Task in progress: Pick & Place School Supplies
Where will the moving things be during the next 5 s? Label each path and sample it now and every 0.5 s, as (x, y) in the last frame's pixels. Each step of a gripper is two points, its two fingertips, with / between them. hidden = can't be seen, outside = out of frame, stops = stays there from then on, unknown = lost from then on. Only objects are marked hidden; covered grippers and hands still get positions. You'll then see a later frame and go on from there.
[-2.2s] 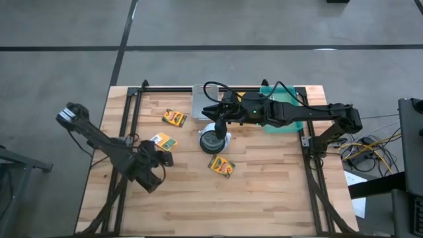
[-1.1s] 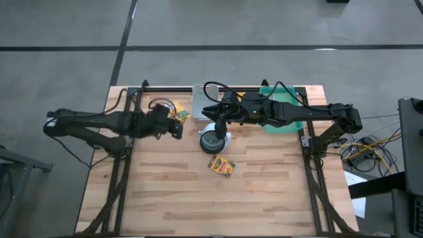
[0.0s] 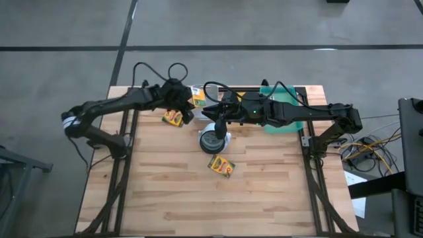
yellow crayon box with barcode: (196, 97) (201, 98) (201, 100) (202, 103) stops
robot's left gripper: (193, 106)/(193, 107) (199, 105)/(199, 105) (198, 108)/(199, 108) (198, 107)/(200, 110) (196, 102)/(199, 106) (183, 100)/(186, 104) (177, 102)/(179, 107) (169, 116)/(170, 120) (176, 105)/(180, 107) (170, 110)/(175, 113) (171, 115)/(175, 117)

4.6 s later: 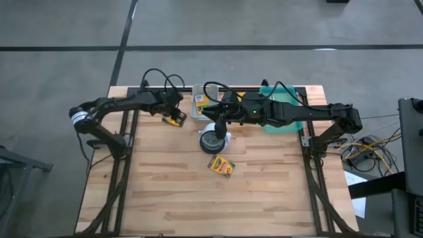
yellow crayon box: (174, 118) (175, 119) (173, 127) (176, 148) (183, 175) (186, 188) (190, 192) (196, 196) (201, 193) (204, 191) (205, 191)
robot's left gripper: (172, 110)/(176, 113) (172, 115)/(176, 118) (168, 127)/(171, 131) (170, 146)/(173, 150) (180, 178)/(182, 183) (182, 186)/(182, 192) (187, 191)/(186, 197) (194, 195)/(192, 201) (199, 191)/(197, 196) (202, 189)/(200, 195) (203, 189)/(201, 195)
robot's right gripper: (203, 112)/(204, 109) (203, 112)/(204, 109) (202, 115)/(203, 112) (204, 136)/(204, 133) (212, 165)/(211, 162) (215, 189)/(214, 185) (206, 207)/(206, 204) (208, 197)/(208, 193) (224, 194)/(224, 191) (224, 188)/(224, 185) (223, 187)/(223, 184)

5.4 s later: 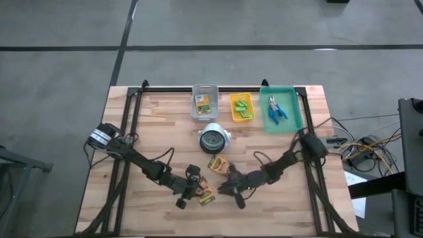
yellow crayon box: (205, 191) (205, 191) (205, 191) (205, 191) (206, 192) (211, 195) stops
robot's left gripper: (203, 189)/(201, 195) (203, 189)/(201, 195) (203, 189)/(201, 195) (204, 189)/(202, 195) (204, 191)/(202, 197) (206, 192)/(204, 197) (214, 195)/(212, 201) (215, 191)/(213, 197) (200, 192)/(200, 198) (198, 197)/(199, 203) (200, 194)/(201, 200)

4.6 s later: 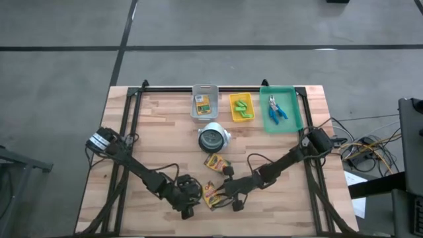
robot's left gripper: (199, 196)/(200, 202) (199, 197)/(201, 202) (198, 200)/(201, 201) (198, 197)/(202, 198) (200, 194)/(203, 195) (199, 195)/(203, 196) (202, 191)/(205, 192) (203, 189)/(207, 190) stops

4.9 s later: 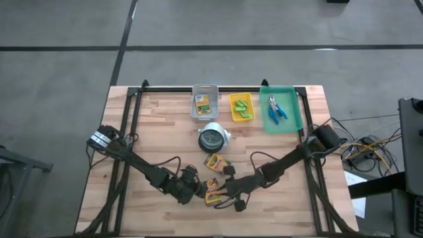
yellow crayon box: (213, 192) (212, 192) (212, 190) (212, 187) (209, 162) (205, 126) (202, 95) (204, 93) (205, 101) (204, 103) (205, 105)
robot's left gripper: (206, 187)/(207, 188) (205, 187)/(207, 188) (206, 185)/(207, 186) (207, 183)/(208, 184) (202, 160)/(202, 162) (196, 125)/(197, 127) (195, 92)/(196, 93) (197, 91)/(198, 91) (199, 98)/(200, 99) stops
robot's right gripper: (218, 194)/(217, 191) (230, 202)/(228, 198) (255, 196)/(253, 192) (271, 183)/(268, 179) (273, 175)/(271, 172) (272, 175)/(270, 171) stops

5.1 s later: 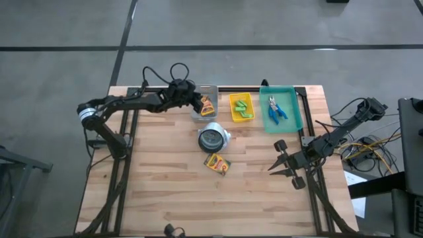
yellow crayon box: (217, 164) (217, 164) (217, 164) (217, 164) (217, 164) (217, 164) (217, 164) (217, 164) (216, 170) (216, 180) (219, 187)
robot's left gripper: (199, 94)/(202, 96) (210, 80)/(212, 84) (222, 124)/(224, 129) (201, 167)/(202, 172) (189, 169)/(190, 173) (185, 166)/(187, 169) stops
robot's right gripper: (269, 175)/(268, 171) (268, 173)/(267, 170) (263, 176)/(262, 172) (246, 182)/(245, 178) (228, 171)/(228, 168) (224, 165)/(225, 163) (225, 164)/(225, 162) (225, 166)/(226, 163) (225, 173)/(226, 170) (225, 184)/(225, 181) (228, 194)/(228, 191)

